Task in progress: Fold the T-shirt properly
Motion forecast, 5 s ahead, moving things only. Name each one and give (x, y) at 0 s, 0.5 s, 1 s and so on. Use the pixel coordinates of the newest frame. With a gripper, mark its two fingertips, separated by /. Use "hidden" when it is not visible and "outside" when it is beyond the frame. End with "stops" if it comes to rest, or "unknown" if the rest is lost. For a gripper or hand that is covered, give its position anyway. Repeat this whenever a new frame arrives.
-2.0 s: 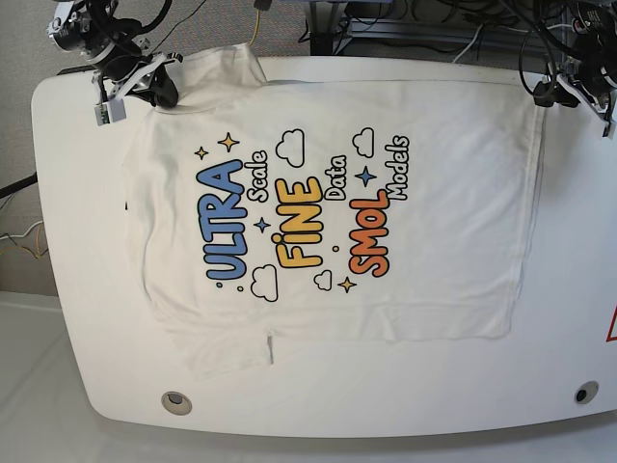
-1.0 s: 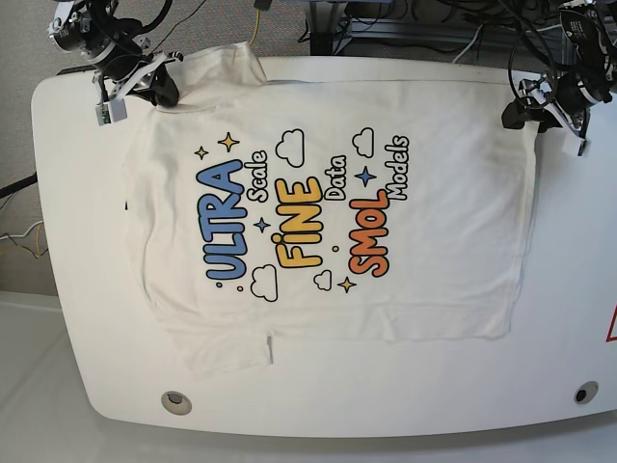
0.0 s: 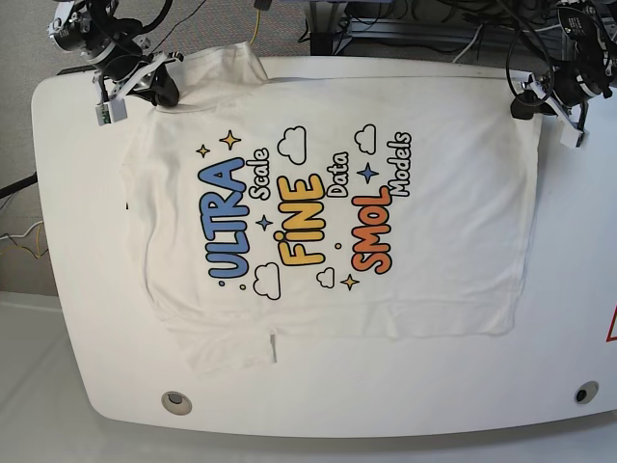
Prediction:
white printed T-shirt: (328, 207) (339, 200) (339, 205) (338, 211) (336, 225) (335, 239) (333, 245) (332, 248) (330, 247) (332, 247) (336, 247)
robot's left gripper: (519, 117)/(518, 116) (538, 113)/(537, 113) (539, 132)/(538, 132) (539, 152)/(538, 152) (542, 176)/(541, 176) (546, 195)/(545, 195) (539, 212)/(538, 212) (537, 223)/(536, 223) (530, 219)/(529, 219) (526, 214)/(525, 214) (534, 214)/(526, 213)
robot's right gripper: (173, 102)/(171, 103) (173, 109)/(171, 109) (172, 120)/(170, 120) (175, 135)/(173, 136) (173, 154)/(170, 154) (166, 175)/(164, 175) (163, 188)/(161, 188) (157, 197)/(155, 197) (153, 199)/(151, 199) (156, 206)/(148, 206) (161, 201)/(135, 203)

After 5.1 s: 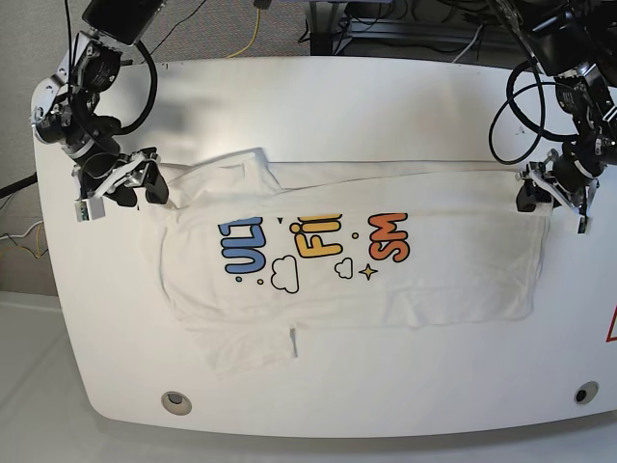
robot's left gripper: (536, 214)/(524, 213) (558, 228)/(533, 226) (579, 226)/(553, 223) (586, 195)/(560, 194) (575, 173)/(553, 176) (560, 184)/(537, 185) (546, 191)/(524, 192) (537, 187)/(534, 188) stops
robot's right gripper: (162, 200)/(136, 202) (163, 201)/(137, 203) (162, 199)/(135, 202) (163, 194)/(136, 197) (163, 194)/(136, 196) (162, 194)/(135, 197) (162, 188)/(135, 192) (163, 188)/(136, 192) (165, 188)/(139, 190) (163, 202)/(138, 202) (155, 195)/(128, 196)

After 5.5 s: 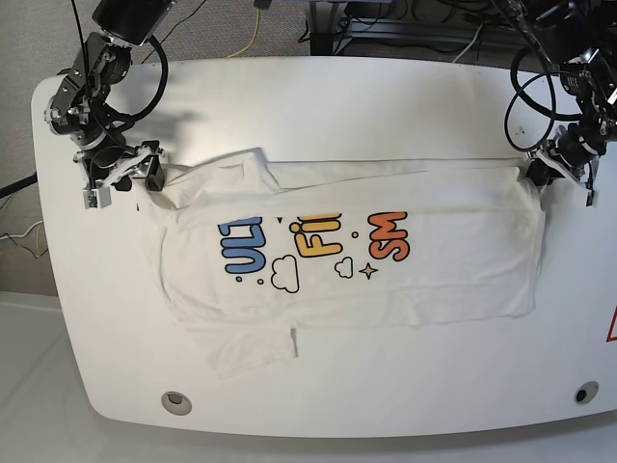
white printed T-shirt: (335, 246) (335, 246) (335, 246) (334, 243) (333, 238) (330, 228) (330, 222) (328, 214) (326, 202) (323, 190) (322, 187)
robot's left gripper: (538, 184)/(534, 185) (538, 184)/(534, 185) (538, 184)/(534, 185) (538, 184)/(534, 185) (537, 177)/(534, 177) (537, 166)/(533, 166) (532, 155)/(528, 156) (532, 148)/(528, 148) (533, 137)/(529, 137) (533, 129)/(530, 129) (532, 124)/(528, 124)
robot's right gripper: (157, 190)/(130, 190) (163, 188)/(138, 186) (161, 187)/(139, 185) (153, 182)/(149, 182) (152, 171)/(148, 170) (149, 158)/(146, 158) (150, 147)/(147, 147) (152, 133)/(149, 132) (152, 119)/(149, 119) (138, 104)/(135, 104) (135, 96)/(132, 96)

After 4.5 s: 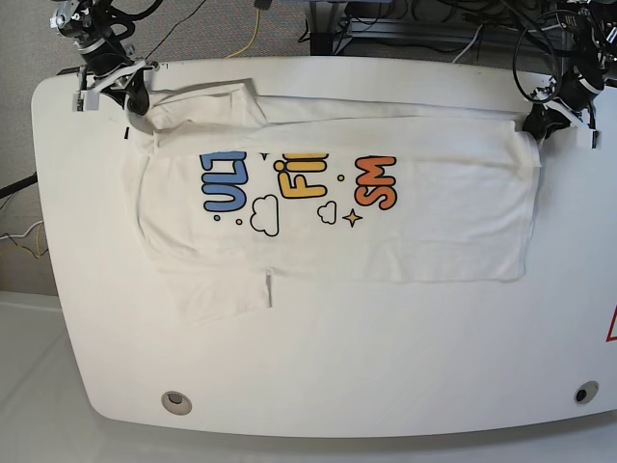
white printed T-shirt: (323, 190) (322, 187) (320, 183) (323, 177) (326, 175) (329, 173) (331, 173) (330, 175) (330, 175) (332, 178) (334, 181)
robot's left gripper: (533, 129)/(530, 129) (532, 124)/(528, 124) (534, 124)/(531, 125) (548, 122)/(542, 122) (563, 116)/(546, 116) (564, 126)/(546, 126) (574, 131)/(555, 131) (574, 134)/(555, 134) (574, 139)/(555, 139) (580, 156)/(561, 156) (589, 177)/(569, 177)
robot's right gripper: (138, 104)/(135, 104) (135, 96)/(132, 96) (135, 97)/(132, 96) (134, 102)/(130, 102) (143, 105)/(117, 105) (142, 106)/(116, 105) (123, 115)/(95, 115) (118, 122)/(89, 123) (119, 121)/(89, 122) (117, 127)/(85, 128) (116, 144)/(84, 145)

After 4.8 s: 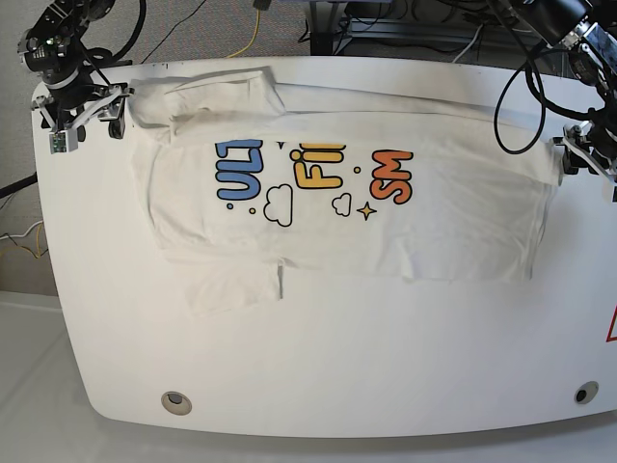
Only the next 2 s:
robot's left gripper: (589, 174)/(569, 174) (589, 176)/(568, 176) (587, 165)/(566, 164) (585, 154)/(565, 153) (586, 194)/(566, 193)
robot's right gripper: (117, 136)/(85, 137) (114, 155)/(82, 156) (114, 158)/(81, 159) (114, 159)/(81, 159) (124, 175)/(91, 177)

